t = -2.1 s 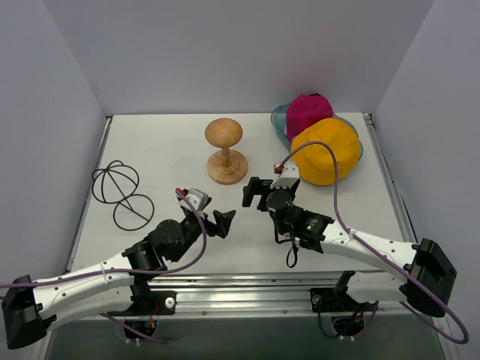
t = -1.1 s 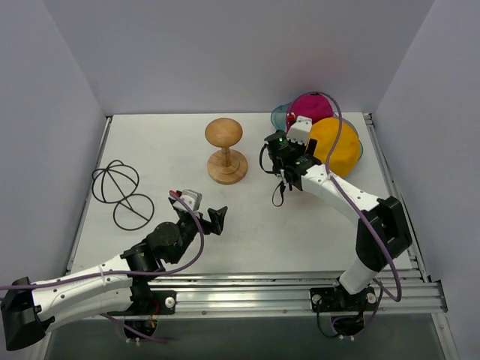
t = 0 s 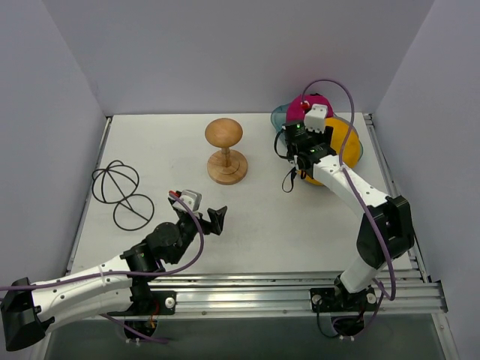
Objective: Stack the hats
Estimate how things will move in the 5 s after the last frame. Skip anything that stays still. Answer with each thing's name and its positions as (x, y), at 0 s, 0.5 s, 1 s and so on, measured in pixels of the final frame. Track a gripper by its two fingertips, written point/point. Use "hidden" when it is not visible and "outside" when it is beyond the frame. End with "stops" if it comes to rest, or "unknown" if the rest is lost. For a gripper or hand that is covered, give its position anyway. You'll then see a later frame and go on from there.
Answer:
yellow bucket hat: (325, 151) (325, 151) (326, 151) (327, 149) (327, 147) (323, 143) (306, 136) (281, 136) (240, 139) (227, 130) (218, 135)
robot's left gripper: (202, 196)/(226, 206) (202, 196)/(226, 206) (202, 197)/(226, 206) (202, 197)/(226, 206) (201, 197)/(226, 206) (201, 197)/(226, 206) (201, 196)/(226, 206) (187, 172)/(215, 176) (155, 162)/(187, 163) (157, 162)/(186, 162) (167, 183)/(192, 182)
robot's right gripper: (311, 144)/(327, 147) (313, 148)/(323, 149) (319, 146)/(322, 146) (323, 142)/(326, 143) (329, 134)/(331, 134) (330, 129)/(333, 129) (326, 119)/(328, 119) (294, 119)/(297, 118) (251, 121)/(254, 120) (241, 109)/(244, 107) (223, 117)/(225, 116)

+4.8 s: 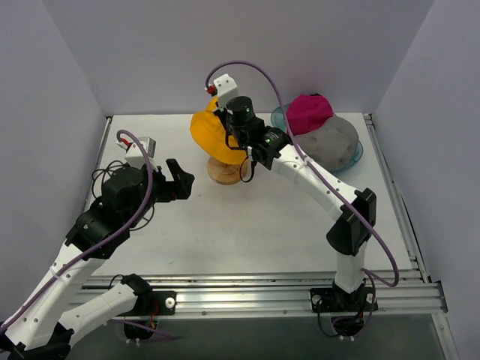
yellow bucket hat: (220, 133) (214, 139) (217, 144) (220, 148) stops
robot's left gripper: (165, 176)/(192, 175) (169, 187)/(193, 184) (173, 185)/(195, 182) (175, 187)/(198, 186) (173, 185)/(196, 184) (170, 185)/(193, 183) (168, 185)/(192, 184) (168, 185)/(192, 184) (184, 189)/(207, 190) (201, 197)/(224, 204) (196, 194)/(220, 201)
robot's right gripper: (228, 113)/(230, 112) (219, 119)/(221, 118) (211, 131)/(213, 130) (212, 134)/(218, 131) (218, 133)/(231, 127) (220, 153)/(239, 149) (220, 166)/(238, 163) (225, 173)/(244, 169) (261, 160)/(282, 160) (310, 151)/(327, 156) (316, 145)/(330, 149)

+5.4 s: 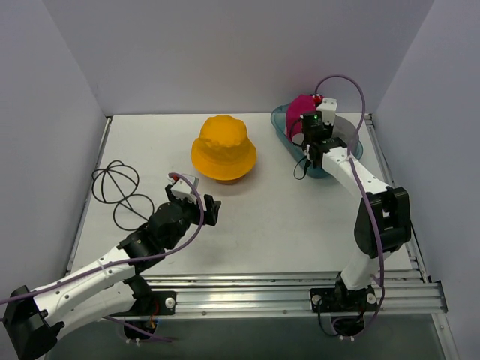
grey bucket hat: (327, 142) (330, 137) (311, 128) (272, 129) (247, 133) (226, 138) (222, 143) (224, 144) (226, 145) stops
robot's left gripper: (196, 194)/(220, 201) (196, 195)/(220, 202) (195, 194)/(219, 200) (182, 192)/(207, 195) (177, 192)/(203, 195) (176, 192)/(201, 195) (173, 182)/(198, 180) (176, 153)/(197, 147) (189, 151)/(207, 146) (189, 154)/(206, 149) (198, 151)/(201, 151)
robot's right gripper: (321, 139)/(324, 139) (331, 134)/(333, 134) (331, 111)/(334, 111) (289, 108)/(292, 108) (254, 110)/(256, 109) (232, 114)/(234, 113) (213, 131)/(222, 125) (273, 108)/(288, 107) (271, 125)/(282, 126) (266, 127)/(276, 129) (261, 129)/(270, 131)

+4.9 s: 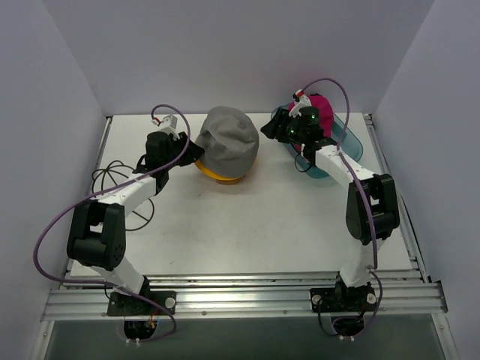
robot's left gripper: (198, 151)/(203, 150) (198, 150)/(198, 150) (198, 145)/(198, 145) (198, 143)/(198, 143) (199, 140)/(199, 140) (199, 140)/(199, 140) (200, 141)/(200, 141) (199, 141)/(199, 141) (199, 141)/(199, 141) (188, 137)/(202, 132) (195, 141)/(207, 136)
robot's right gripper: (262, 129)/(272, 131) (256, 128)/(265, 130) (252, 132)/(260, 133) (252, 130)/(259, 132) (255, 129)/(259, 130) (254, 133)/(258, 134) (251, 128)/(255, 128) (254, 132)/(255, 132) (256, 138)/(257, 138) stops

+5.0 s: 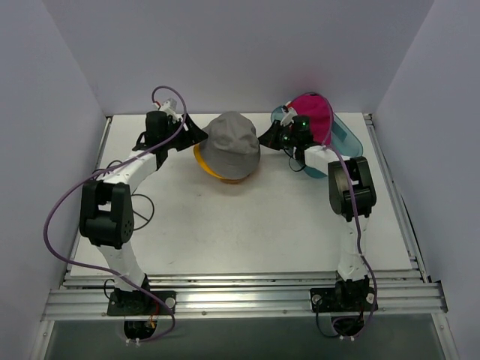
robot's left gripper: (195, 140)/(207, 135) (200, 137)/(208, 133) (202, 137)/(209, 134) (203, 135)/(209, 133) (205, 134)/(205, 134) (202, 138)/(202, 138) (200, 140)/(202, 139) (187, 145)/(198, 141) (203, 164)/(218, 162) (207, 165)/(221, 163) (211, 161)/(211, 161)
robot's right gripper: (257, 141)/(258, 141) (257, 142)/(258, 142) (257, 142)/(259, 142) (257, 142)/(259, 142) (258, 142)/(259, 142) (260, 143)/(261, 143) (261, 144)/(262, 144) (264, 149)/(265, 150) (262, 152)/(263, 153) stops

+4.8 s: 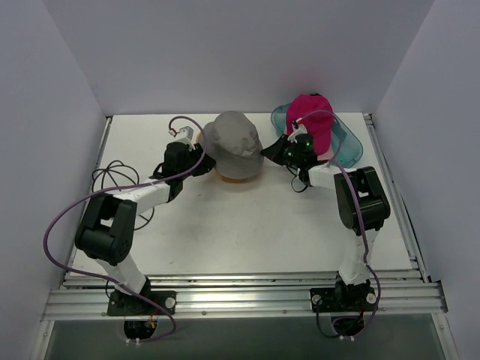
robot's left gripper: (210, 162)/(215, 161) (211, 161)/(211, 161) (210, 161)/(211, 161) (187, 156)/(202, 152) (184, 159)/(209, 160) (212, 183)/(235, 194) (199, 186)/(224, 196) (193, 184)/(218, 192) stops
robot's right gripper: (262, 152)/(263, 153) (262, 153)/(263, 153) (262, 152)/(263, 153) (266, 144)/(272, 146) (275, 135)/(285, 137) (275, 147)/(298, 148) (299, 104)/(325, 112) (300, 104)/(322, 110) (299, 108)/(317, 112) (303, 110)/(317, 115) (302, 117)/(311, 120)

